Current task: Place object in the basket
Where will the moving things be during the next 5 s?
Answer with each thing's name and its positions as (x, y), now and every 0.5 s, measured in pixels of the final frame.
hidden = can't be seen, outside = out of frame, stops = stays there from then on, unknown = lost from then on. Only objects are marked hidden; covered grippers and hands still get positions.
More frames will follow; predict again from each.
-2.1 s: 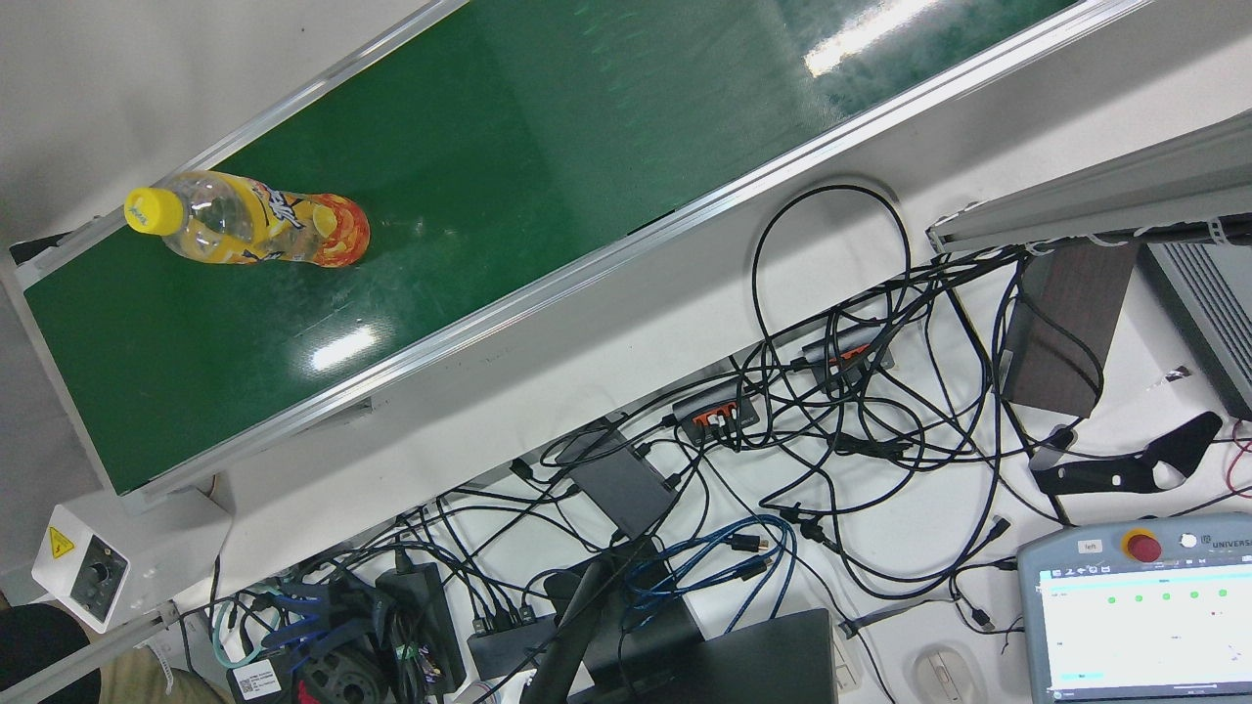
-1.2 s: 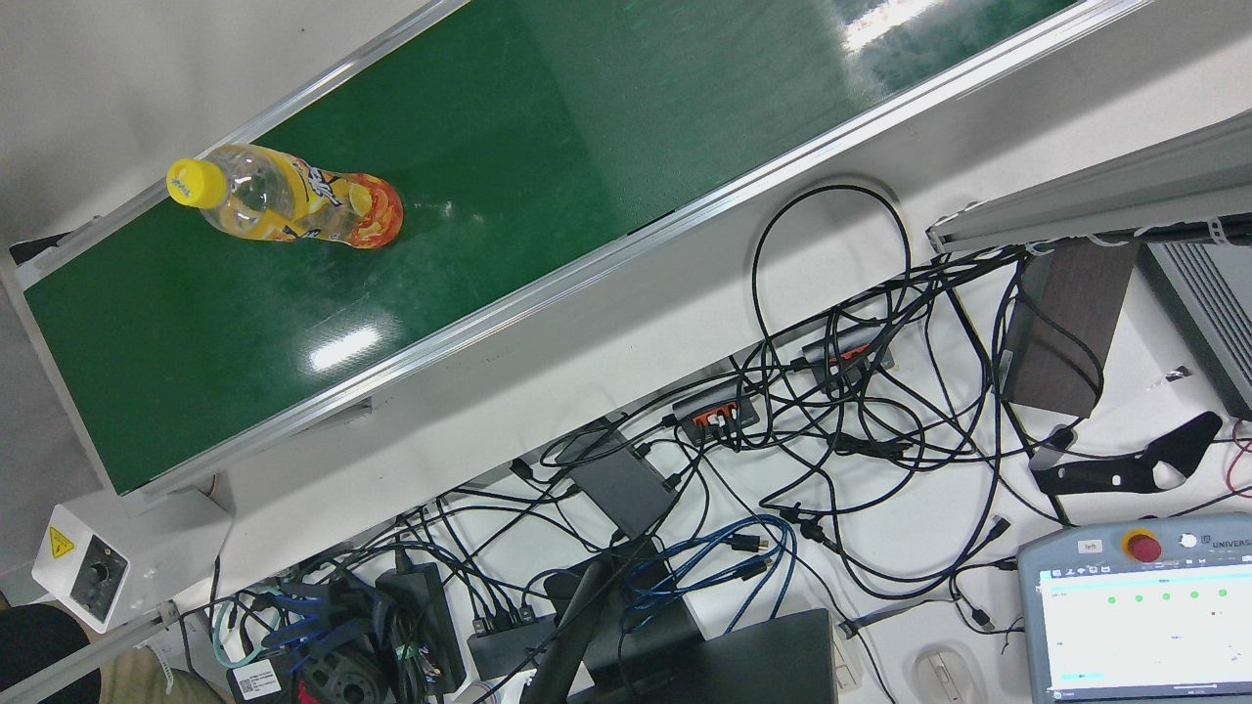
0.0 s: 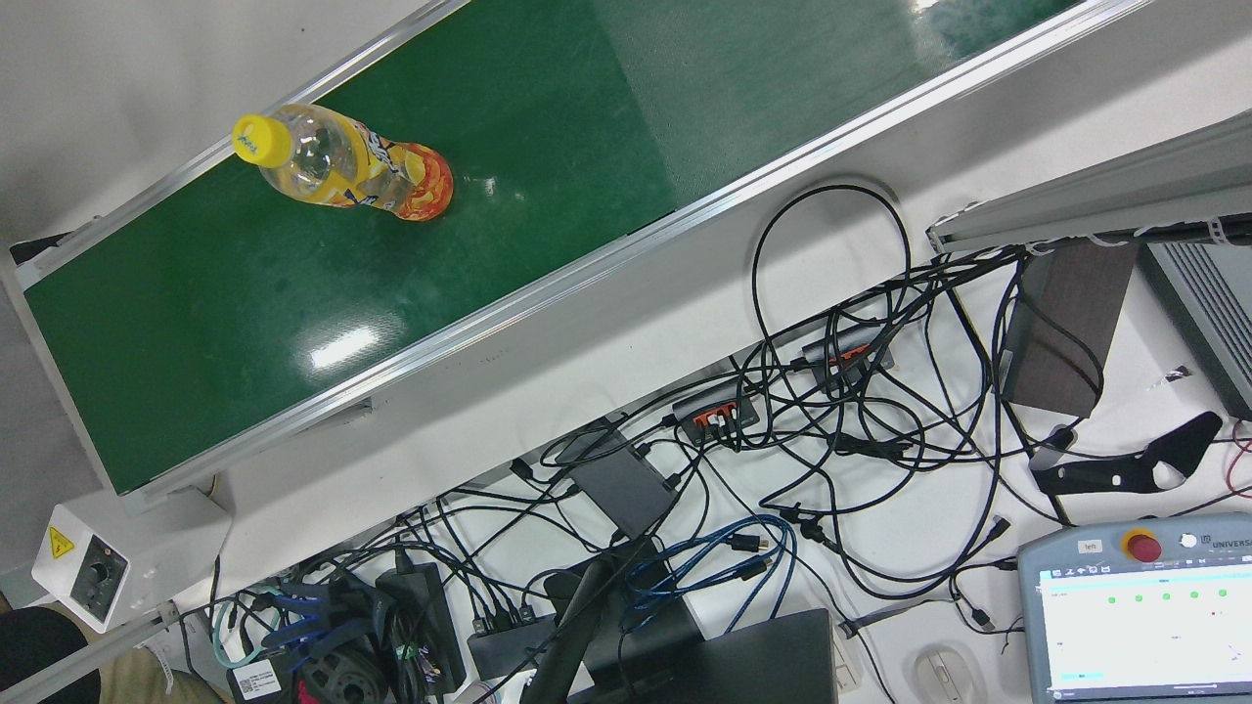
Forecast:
iced tea bottle with yellow cap: (344, 162) (368, 148) (391, 133) (416, 118) (441, 103) (468, 88) (495, 72) (522, 57) (552, 42) (581, 27) (610, 14)

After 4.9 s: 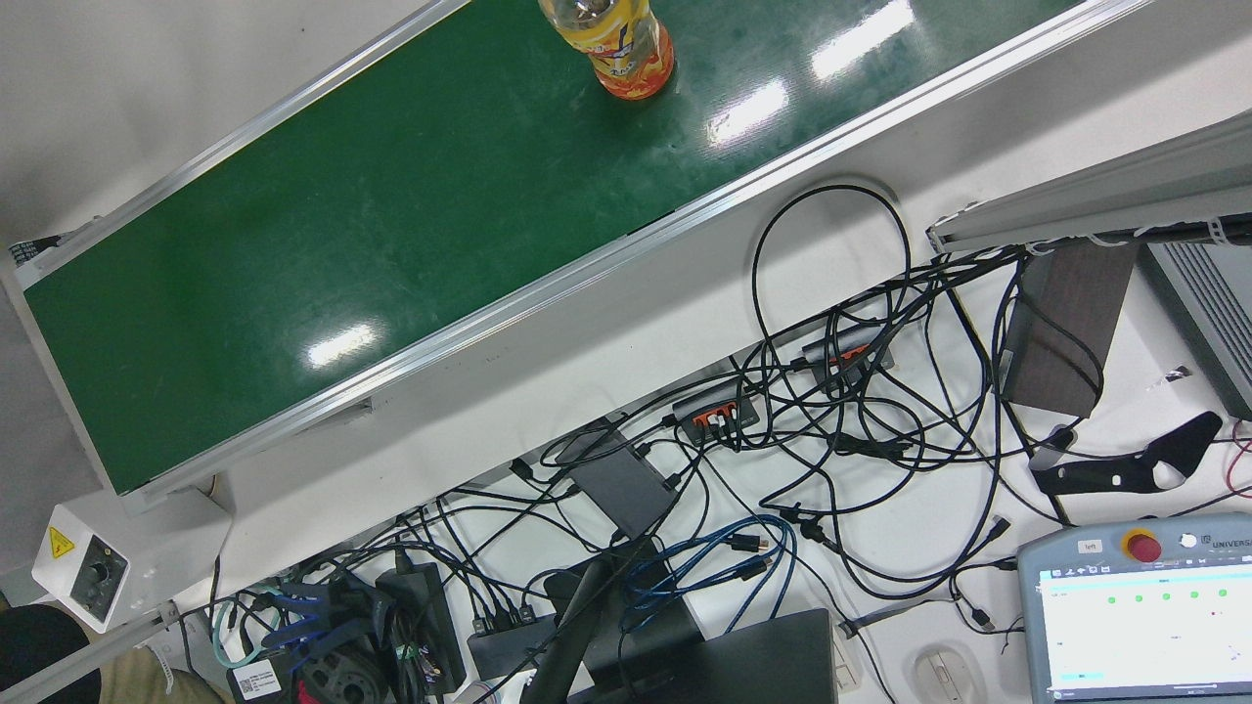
iced tea bottle with yellow cap: (603, 16) (634, 8) (665, 0) (695, 0) (725, 0) (739, 0) hidden hidden hidden hidden hidden

